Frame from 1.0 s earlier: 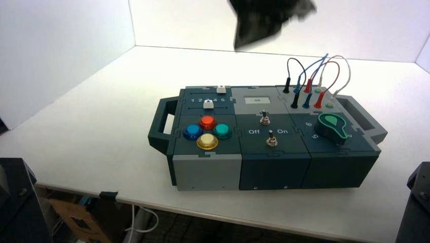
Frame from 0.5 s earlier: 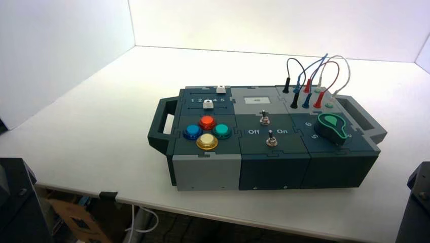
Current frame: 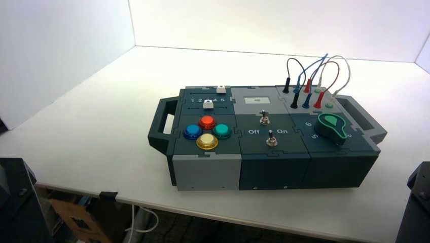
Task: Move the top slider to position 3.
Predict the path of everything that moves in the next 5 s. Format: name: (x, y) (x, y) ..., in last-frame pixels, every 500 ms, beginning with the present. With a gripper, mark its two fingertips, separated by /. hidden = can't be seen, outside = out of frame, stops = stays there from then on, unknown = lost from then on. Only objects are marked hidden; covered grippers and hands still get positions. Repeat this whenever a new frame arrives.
white slider knob: (221, 89) (221, 89) (221, 89) (221, 89) (221, 89) (219, 89) (218, 89) (216, 89) (214, 89) (210, 89) (209, 89)
robot's right gripper: outside (267, 52)/(267, 52) (235, 65)/(235, 65) (230, 81)/(230, 81) (230, 84)/(230, 84) (226, 81)/(227, 81) (226, 82)/(226, 82) (224, 82)/(224, 82) (218, 85)/(218, 85) (217, 86)/(217, 86) (224, 77)/(224, 77)

